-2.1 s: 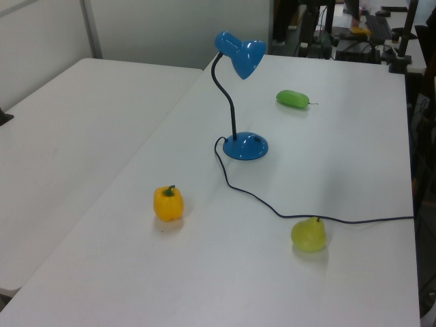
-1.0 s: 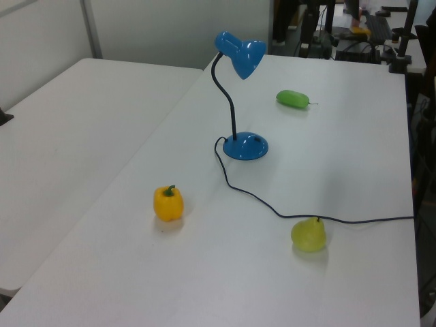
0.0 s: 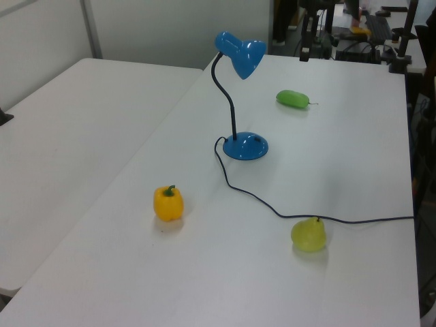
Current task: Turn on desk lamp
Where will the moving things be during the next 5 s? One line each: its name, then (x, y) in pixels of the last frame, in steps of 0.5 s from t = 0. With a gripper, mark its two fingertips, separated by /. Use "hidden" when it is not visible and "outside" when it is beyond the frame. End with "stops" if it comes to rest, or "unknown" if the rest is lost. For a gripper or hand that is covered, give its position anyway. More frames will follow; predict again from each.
gripper: (304, 61)/(304, 61) (311, 77)/(311, 77) (319, 102)/(319, 102) (313, 125)/(312, 125) (298, 133)/(298, 133) (277, 136)/(277, 136) (268, 132)/(268, 132) (259, 129)/(259, 129) (256, 131)/(256, 131) (253, 135)/(253, 135) (254, 136)/(254, 136)

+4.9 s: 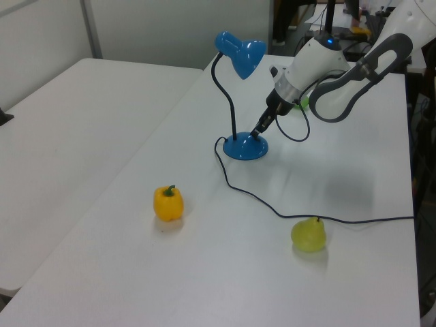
gripper: (254, 136)/(254, 136) (254, 137)/(254, 137) (254, 137)/(254, 137) (254, 137)/(254, 137) (254, 137)/(254, 137) (254, 137)/(254, 137) (253, 138)/(253, 138) (255, 138)/(255, 138) (266, 137)/(266, 137) (291, 135)/(291, 136) (321, 94)/(315, 105)

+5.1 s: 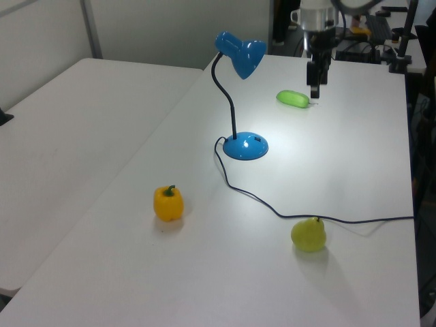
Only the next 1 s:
gripper: (323, 83)/(316, 96) (322, 55)/(310, 67) (310, 51)/(303, 61)

